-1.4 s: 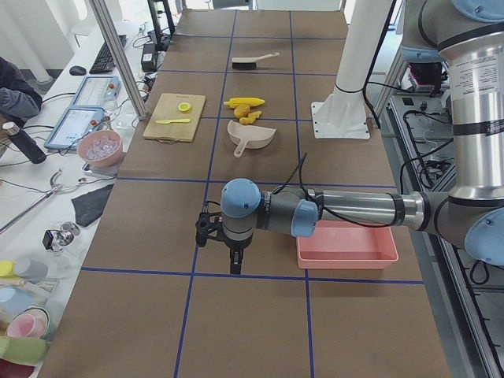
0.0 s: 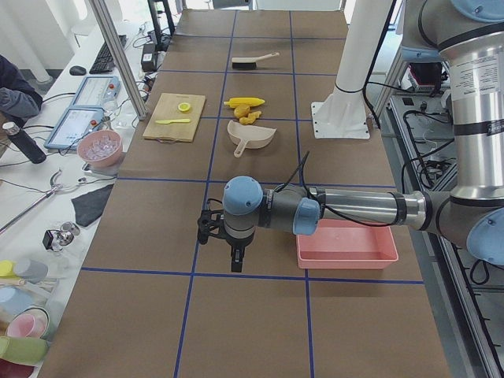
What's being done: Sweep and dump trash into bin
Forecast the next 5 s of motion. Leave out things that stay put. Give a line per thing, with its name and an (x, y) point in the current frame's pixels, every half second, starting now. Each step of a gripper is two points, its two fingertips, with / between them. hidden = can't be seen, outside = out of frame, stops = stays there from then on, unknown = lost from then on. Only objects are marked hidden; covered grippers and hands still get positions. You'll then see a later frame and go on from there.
robot's left gripper: (236, 265)/(239, 237) (227, 252)/(233, 225) (213, 238)/(221, 212) (207, 194)/(221, 175) (224, 160)/(241, 147) (220, 146)/(239, 141) (215, 142)/(236, 141) (218, 145)/(238, 144) (228, 142)/(248, 144) (235, 141)/(255, 142) (236, 145)/(256, 144)
robot's right gripper: outside outside outside (247, 7)/(249, 2) (249, 26)/(250, 21) (258, 47)/(258, 41) (263, 57)/(262, 50) (263, 61)/(262, 54) (268, 63)/(267, 55) stops

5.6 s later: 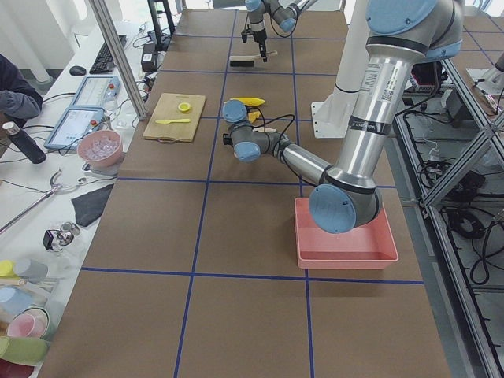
hand brush with black bristles: (248, 60) (246, 61) (244, 62) (242, 64) (241, 71) (241, 78) (244, 87) (244, 92) (244, 96) (246, 99) (250, 103)
yellow corn cob: (245, 102) (245, 102) (245, 102) (245, 102) (245, 102) (245, 102) (245, 102) (245, 102) (246, 104) (247, 108) (249, 113)
robot's right gripper: (265, 60)/(265, 58) (261, 52)/(261, 50) (260, 54)/(259, 53) (263, 63)/(262, 61) (262, 69)/(260, 66) (259, 75)/(258, 72) (264, 86)/(264, 83) (263, 92)/(262, 89) (262, 94)/(261, 92) (265, 98)/(264, 95) (269, 101)/(269, 99)

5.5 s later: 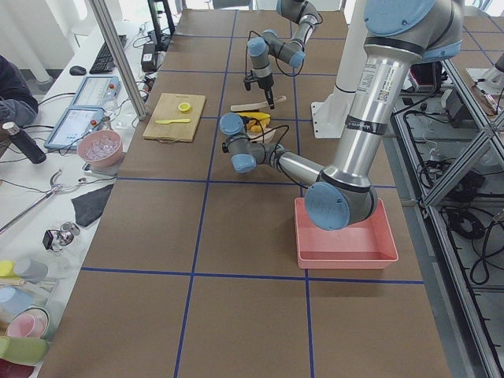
yellow corn cob: (251, 117) (256, 123) stops
robot's right gripper: (272, 106)/(271, 104) (275, 112)/(275, 109) (275, 113)/(275, 111) (276, 114)/(275, 112) (276, 114)/(276, 112) (276, 116)/(276, 114) (277, 116)/(277, 113) (278, 114)/(278, 112) (280, 111)/(280, 109) (281, 108)/(281, 105) (283, 105)/(282, 102)

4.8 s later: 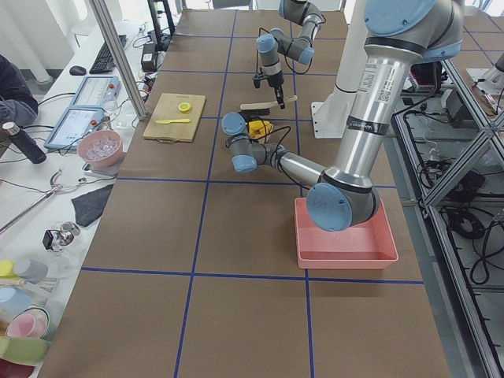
beige dustpan: (250, 136) (250, 133) (251, 130) (251, 133) (250, 137) (251, 142) (269, 173) (290, 186) (312, 199) (333, 209) (351, 212)
hand brush with black bristles: (262, 106) (262, 105) (262, 103) (258, 85) (255, 66) (251, 49) (248, 36) (251, 31) (254, 26) (257, 23) (259, 25)
yellow corn cob: (254, 125) (255, 122) (256, 120) (254, 124) (253, 128) (253, 134) (267, 164) (286, 178) (305, 192) (324, 203) (341, 207)
brown toy potato: (253, 132) (254, 129) (254, 126) (253, 132) (252, 138) (252, 146) (269, 178) (293, 193) (316, 207) (338, 219) (356, 223)
toy ginger root: (263, 130) (264, 127) (265, 124) (266, 128) (266, 132) (269, 139) (287, 168) (307, 179) (327, 190) (345, 199) (362, 203)
robot's left gripper: (241, 150)/(248, 150) (241, 148)/(248, 148) (243, 143)/(250, 143) (246, 139)/(253, 139) (247, 145)/(254, 145) (255, 173)/(263, 171) (281, 204)/(290, 201) (313, 225)/(321, 220) (344, 237)/(351, 231) (369, 239)/(375, 231) (389, 241)/(394, 233)
robot's right gripper: (282, 106)/(282, 104) (283, 105)/(282, 102) (283, 104)/(283, 101) (286, 91)/(285, 89) (282, 68)/(281, 66) (271, 49)/(270, 47) (267, 38)/(267, 36) (270, 28)/(270, 26) (275, 24)/(275, 22) stops

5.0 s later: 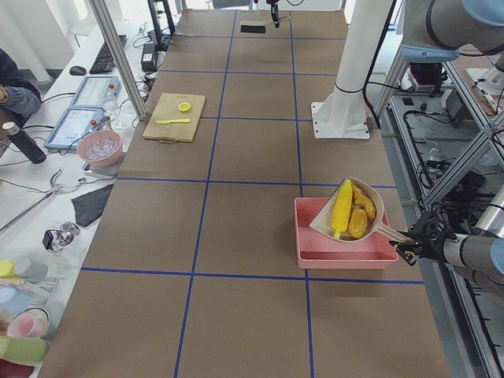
beige dustpan: (353, 213) (368, 221) (384, 229) (386, 233) (386, 235) (385, 237) (383, 238) (383, 239) (384, 239) (384, 239) (377, 233)
hand brush with black bristles: (259, 25) (257, 30) (255, 35) (253, 38) (251, 40) (249, 43) (249, 44) stops
yellow corn cob: (343, 207) (357, 216) (372, 224) (374, 227) (373, 228) (371, 229) (368, 229) (350, 231) (328, 233) (305, 235) (305, 235)
brown toy potato: (358, 223) (374, 230) (390, 237) (392, 239) (391, 239) (389, 239) (385, 238) (368, 235) (346, 232) (324, 228) (324, 228)
toy ginger root: (363, 203) (378, 211) (393, 219) (396, 222) (396, 224) (396, 226) (395, 227) (378, 225) (356, 222) (334, 219) (334, 219)
robot's left gripper: (389, 242)/(395, 234) (398, 251)/(402, 243) (426, 255)/(430, 246) (441, 256)/(445, 248) (438, 257)/(443, 249) (432, 259)/(437, 251) (428, 259)/(433, 251) (425, 259)/(431, 252) (425, 259)/(431, 251) (424, 258)/(431, 251) (418, 254)/(425, 248)
robot's right gripper: (277, 26)/(278, 24) (275, 31)/(275, 29) (273, 34)/(273, 32) (269, 38)/(269, 36) (267, 40)/(267, 38) (266, 42)/(265, 40) (265, 43)/(265, 41) (265, 44)/(265, 42) (264, 45)/(264, 39) stops

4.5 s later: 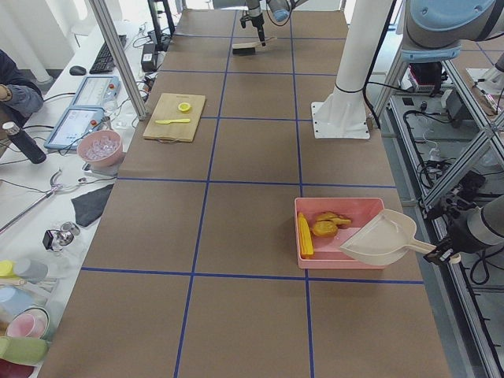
beige dustpan: (384, 239) (377, 233) (357, 223) (336, 212) (316, 198) (301, 181) (289, 164) (277, 148) (267, 140) (258, 138) (249, 135)
robot's left gripper: (424, 258)/(431, 251) (418, 254)/(425, 248) (398, 249)/(405, 243) (367, 239)/(374, 233) (341, 226)/(349, 222) (320, 209)/(328, 206) (300, 190)/(309, 188) (281, 169)/(290, 168) (263, 155)/(271, 155) (247, 151)/(255, 151) (242, 153)/(250, 153)
robot's right gripper: (264, 44)/(263, 37) (264, 42)/(263, 36) (257, 29)/(256, 22) (245, 17)/(246, 9) (243, 12)/(244, 4) (242, 9)/(243, 2) (240, 7)/outside (239, 6)/outside (240, 3)/outside (243, 4)/outside (244, 5)/outside

